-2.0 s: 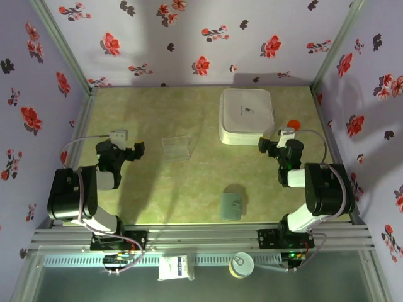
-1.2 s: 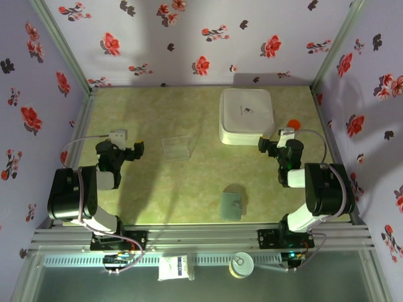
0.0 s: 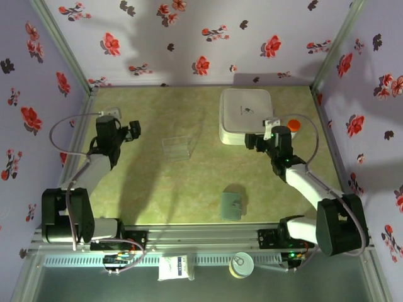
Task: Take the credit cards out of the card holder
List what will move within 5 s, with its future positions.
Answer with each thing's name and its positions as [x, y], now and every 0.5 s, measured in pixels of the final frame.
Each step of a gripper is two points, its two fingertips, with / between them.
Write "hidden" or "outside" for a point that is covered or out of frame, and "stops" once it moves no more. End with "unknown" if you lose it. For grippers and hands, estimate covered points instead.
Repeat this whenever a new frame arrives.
clear plastic tray: [176, 148] [176, 148] [176, 148] [184, 143] [192, 137] [198, 134] stops
green card holder: [231, 206] [231, 206] [231, 206] [231, 206] [231, 206] [231, 206] [231, 207] [231, 205] [215, 194] [202, 184] [194, 179]
robot's left gripper: [113, 126]/[134, 122] [148, 144]/[164, 141] [162, 151]/[167, 150] [164, 149]/[165, 149] [178, 139]/[178, 139] [186, 135]/[188, 135] [185, 135]/[189, 134] [182, 135]/[188, 134] [166, 141]/[172, 140] [158, 158]/[164, 156] [164, 162]/[170, 160]
robot's right gripper: [251, 133]/[271, 131] [234, 153]/[252, 155] [229, 176]/[248, 177] [227, 183]/[247, 183] [226, 187]/[248, 188] [214, 198]/[237, 200] [219, 203]/[242, 207] [220, 205]/[240, 208] [205, 193]/[222, 194] [184, 178]/[201, 177] [184, 174]/[201, 173]

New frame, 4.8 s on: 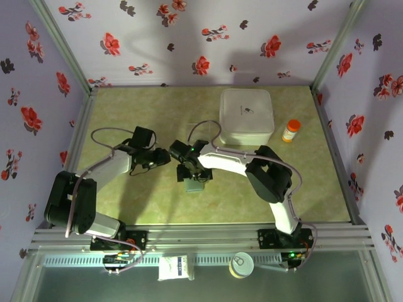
robot's left gripper: [161, 160]/[168, 158] [168, 166]/[173, 164] [174, 168]/[177, 166] [180, 172]/[182, 171] [186, 176]/[187, 176] [189, 175]/[189, 175] [188, 175]/[189, 174] [183, 177]/[186, 175] [183, 174]/[186, 172] [185, 171]/[188, 169] [184, 170]/[187, 168]
robot's right gripper: [183, 177]/[202, 176] [189, 173]/[199, 172] [192, 178]/[199, 176] [193, 177]/[196, 176] [194, 176]/[195, 176] [200, 174]/[200, 174] [208, 176]/[212, 175] [201, 174]/[208, 174] [205, 176]/[210, 176] [206, 175]/[207, 175] [205, 167]/[206, 167]

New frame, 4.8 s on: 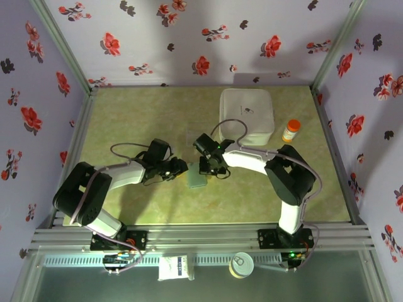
robot's left gripper: [184, 170]/[187, 168] [184, 172]/[187, 170] [184, 172]/[187, 171] [183, 170]/[186, 168] [176, 162]/[180, 159] [173, 164]/[181, 160] [172, 165]/[178, 163] [176, 170]/[178, 169] [180, 171]/[181, 171] [177, 173]/[178, 172] [175, 172]/[175, 171]
robot's right gripper: [207, 170]/[207, 170] [204, 168]/[206, 168] [203, 170]/[206, 170] [207, 167]/[208, 167] [211, 160]/[212, 160] [204, 160]/[205, 161] [194, 160]/[194, 160] [213, 164]/[214, 164] [218, 169]/[219, 169] [213, 170]/[214, 170] [212, 171]/[213, 171]

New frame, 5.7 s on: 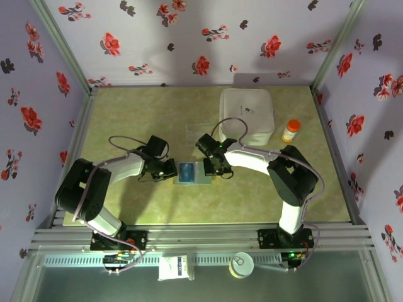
robot's right gripper: [212, 170]/[213, 170] [214, 170]/[215, 170] [220, 173]/[225, 173] [221, 173]/[227, 172] [218, 165]/[227, 164] [200, 162]/[209, 162] [193, 167]/[202, 168] [188, 166]/[194, 167] [187, 168]/[191, 169] [187, 169]/[191, 170] [190, 170]/[193, 170]

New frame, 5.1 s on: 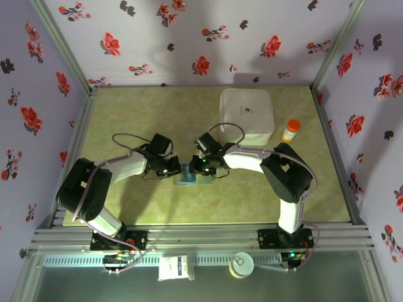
blue credit card: [189, 173] [189, 173] [190, 173] [190, 173] [190, 173] [190, 173] [190, 173] [194, 172] [198, 172] stops
robot's right gripper: [190, 170]/[194, 170] [192, 166]/[195, 167] [196, 169]/[200, 170] [195, 169]/[198, 170] [193, 170]/[197, 171] [192, 170]/[195, 171] [192, 170]/[194, 171] [196, 169]/[197, 169] [202, 169]/[202, 169] stops

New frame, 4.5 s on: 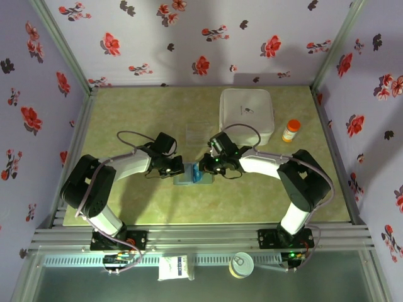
blue credit card: [198, 172] [198, 172] [201, 168] [206, 155] [203, 143] [198, 131] [198, 133] [199, 140] [199, 143] stops
robot's left gripper: [183, 171]/[183, 171] [183, 171]/[183, 171] [182, 171]/[183, 171] [179, 165]/[182, 164] [166, 166]/[169, 164] [162, 162]/[165, 160] stops
robot's right gripper: [199, 168]/[200, 168] [199, 170]/[200, 171] [203, 166]/[203, 166] [210, 153]/[210, 153] [206, 140]/[206, 140] [199, 127]/[199, 127] [199, 131]/[199, 131] [200, 138]/[200, 138] [200, 143]/[200, 142] [199, 134]/[199, 133] [197, 134]/[197, 133]

